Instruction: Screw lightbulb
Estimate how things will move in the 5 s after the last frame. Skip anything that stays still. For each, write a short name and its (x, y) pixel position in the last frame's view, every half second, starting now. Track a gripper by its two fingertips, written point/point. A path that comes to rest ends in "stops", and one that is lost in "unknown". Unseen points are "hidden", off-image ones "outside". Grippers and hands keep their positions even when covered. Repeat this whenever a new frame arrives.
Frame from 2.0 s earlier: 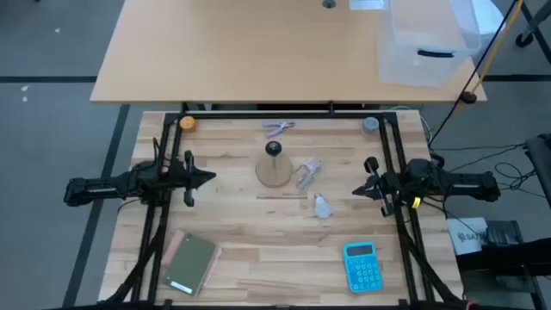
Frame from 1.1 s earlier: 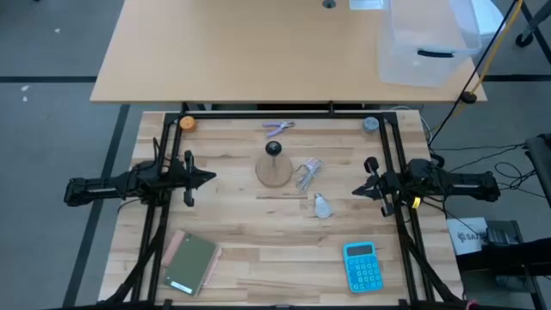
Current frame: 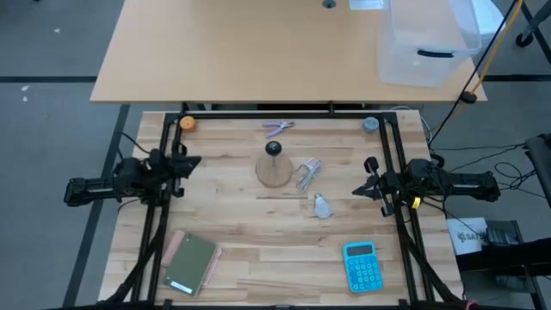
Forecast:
robot's left gripper: (204, 160)/(204, 160) (208, 155)/(208, 155) (241, 161)/(241, 161) (250, 164)/(250, 164) (256, 164)/(256, 164) (261, 166)/(261, 166) (269, 169)/(269, 169) (268, 166)/(268, 167) (271, 166)/(273, 170) (276, 163)/(279, 170) (282, 161)/(285, 167)
robot's right gripper: (352, 193)/(352, 193) (352, 193)/(352, 193) (357, 188)/(357, 188) (351, 158)/(351, 158) (341, 153)/(341, 153) (328, 151)/(328, 151) (322, 173)/(322, 173) (315, 182)/(315, 182) (313, 183)/(313, 176) (312, 193)/(313, 181) (320, 214)/(322, 203)

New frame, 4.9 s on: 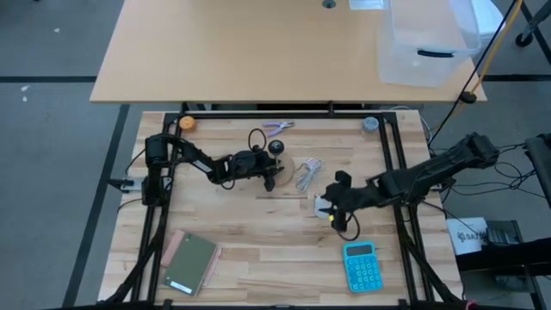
white lightbulb: (322, 206) (322, 206) (322, 205) (321, 205) (319, 203) (316, 193) (313, 179) (310, 164) (300, 152) (294, 146) (296, 148)
robot's right gripper: (320, 211)/(321, 200) (324, 213)/(327, 200) (319, 218)/(325, 200) (319, 216)/(326, 199) (315, 214)/(323, 197) (317, 211)/(322, 199) (315, 198)/(319, 184) (310, 176)/(314, 161) (300, 164)/(304, 149) (297, 155)/(300, 140) (297, 158)/(299, 144)

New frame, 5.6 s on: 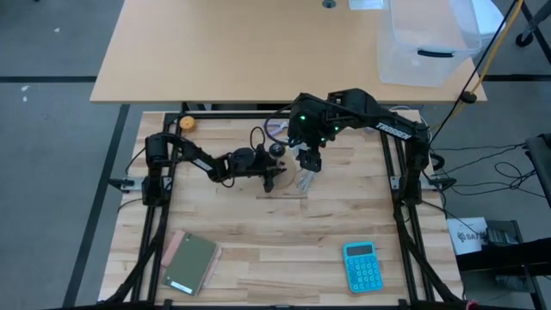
white lightbulb: (297, 150) (299, 155) (299, 166) (298, 170) (298, 171) (294, 171) (292, 169) (291, 167) stops
lamp with round wooden base and black socket: (278, 169) (282, 178) (284, 186) stops
bundled white power cord: (309, 175) (314, 180) (318, 184) stops
robot's left gripper: (285, 165)/(287, 170) (290, 174)/(290, 178) (295, 184)/(295, 188) (292, 181)/(293, 186) (280, 177)/(280, 183) (266, 170)/(266, 176) (268, 162)/(268, 169) (272, 153)/(273, 165) (286, 155)/(286, 172) (292, 160)/(292, 173) (292, 161)/(292, 170)
robot's right gripper: (297, 158)/(299, 143) (301, 166)/(302, 151) (301, 177)/(301, 163) (302, 182)/(302, 168) (302, 182)/(302, 168) (297, 183)/(298, 170) (295, 176)/(297, 164) stops

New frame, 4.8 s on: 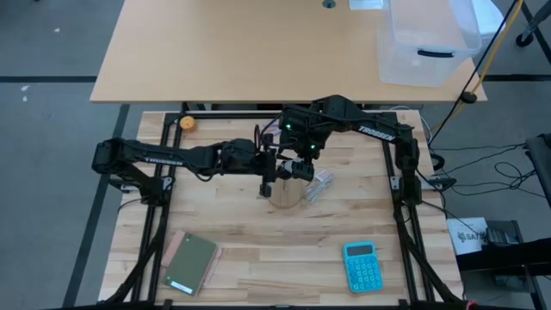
robot's right gripper: (294, 176)/(297, 164) (294, 178)/(296, 163) (293, 176)/(294, 159) (288, 164)/(289, 145) (298, 152)/(300, 129) (300, 153)/(303, 129) (299, 157)/(302, 134) (288, 162)/(291, 140) (287, 153)/(288, 147) stops

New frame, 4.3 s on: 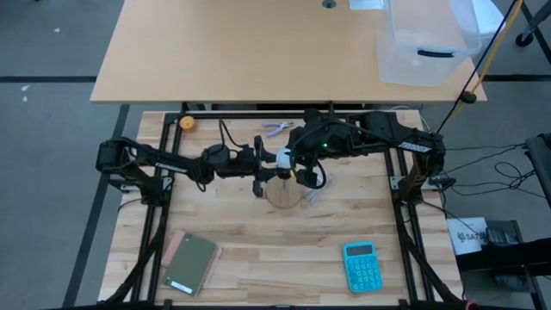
robot's right gripper: (286, 151)/(287, 147) (286, 151)/(287, 147) (288, 152)/(289, 148) (289, 155)/(290, 151) (286, 154)/(287, 150) (287, 153)/(288, 149) (287, 156)/(288, 152) (284, 158)/(284, 154) (282, 160)/(283, 150) (299, 161)/(299, 142) (294, 168)/(292, 150)

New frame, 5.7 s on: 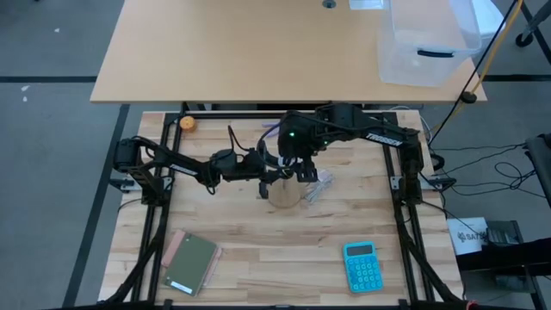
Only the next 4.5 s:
robot's left gripper: (291, 163)/(292, 170) (292, 162)/(292, 172) (292, 162)/(292, 172) (291, 161)/(292, 171) (291, 162)/(292, 171) (292, 163)/(291, 176) (290, 161)/(290, 178) (283, 163)/(283, 181) (264, 154)/(265, 174) (264, 148)/(266, 168)

